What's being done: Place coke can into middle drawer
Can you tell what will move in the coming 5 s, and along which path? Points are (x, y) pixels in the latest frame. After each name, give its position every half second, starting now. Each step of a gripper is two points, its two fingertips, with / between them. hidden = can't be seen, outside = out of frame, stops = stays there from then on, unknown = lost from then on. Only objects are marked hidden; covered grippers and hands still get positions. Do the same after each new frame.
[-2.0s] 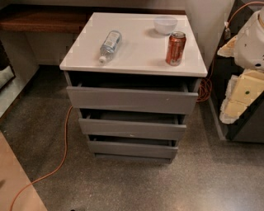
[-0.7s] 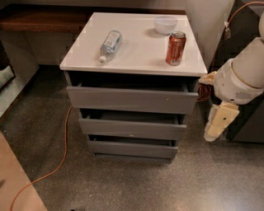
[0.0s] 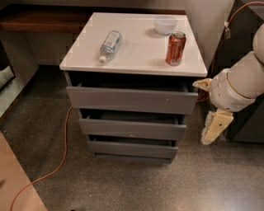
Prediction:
robot gripper: (205, 142)/(194, 84) (200, 149)/(190, 95) (193, 158)/(185, 109) (187, 162)/(179, 118) (181, 166)/(174, 125) (178, 166)/(172, 126) (176, 166)/(170, 127) (172, 162)/(168, 124) (169, 157)/(166, 121) (167, 153)/(166, 119) (165, 150)/(165, 118)

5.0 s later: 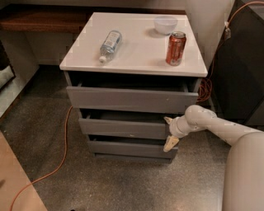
gray wooden drawer: (132, 124) (132, 125) (132, 125) (131, 127) (131, 128) (131, 129) (131, 129) stops
robot gripper: (165, 150)/(165, 118) (164, 148)/(164, 118) (161, 141)/(163, 122) (161, 136)/(162, 127) (162, 136)/(162, 129) (162, 137)/(162, 130) (162, 139)/(162, 131) (162, 141)/(162, 133) stops

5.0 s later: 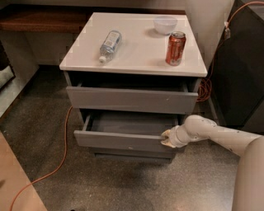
robot gripper: (162, 143)/(162, 135) (162, 143)/(162, 135) (162, 143)/(162, 135) (162, 146)/(162, 132) (161, 155)/(162, 123) (159, 145)/(161, 117) (157, 133)/(158, 122) (159, 133)/(158, 128) (160, 134)/(158, 131) stops

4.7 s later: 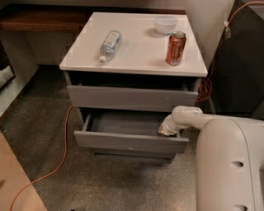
gray wooden drawer: (131, 131) (131, 131) (131, 133) (131, 134) (131, 137) (130, 140) (130, 142) (130, 144) stops
robot gripper: (161, 135)/(159, 132) (161, 135)/(159, 133) (162, 137)/(160, 135) (163, 141)/(161, 138) (164, 147)/(163, 145) (165, 154)/(164, 151) (166, 157)/(165, 155) (167, 162)/(166, 159) (170, 166)/(168, 163) (170, 158)/(169, 155) (170, 151)/(169, 148)

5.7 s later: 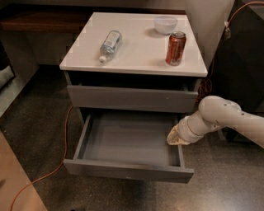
robot gripper: (169, 143)/(168, 141) (168, 137)/(168, 122) (167, 131)/(168, 103) (167, 124)/(170, 86) (168, 112)/(173, 74) (169, 104)/(176, 67) (169, 98)/(181, 62) (172, 87)/(187, 53) (171, 76)/(189, 46) (170, 67)/(189, 39) (169, 57)/(189, 33)

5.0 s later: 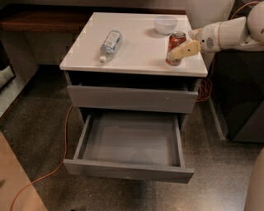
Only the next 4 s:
red coke can: (176, 49) (176, 49) (176, 49) (176, 48) (175, 48) (171, 49) (167, 58) (164, 69) (160, 81)
robot gripper: (169, 57)/(189, 33) (168, 52)/(190, 30) (167, 52)/(189, 30) (166, 48)/(177, 34) (167, 44)/(173, 36) (164, 47)/(170, 37) (160, 57)/(166, 45) (157, 70)/(161, 56) (153, 83)/(157, 67)

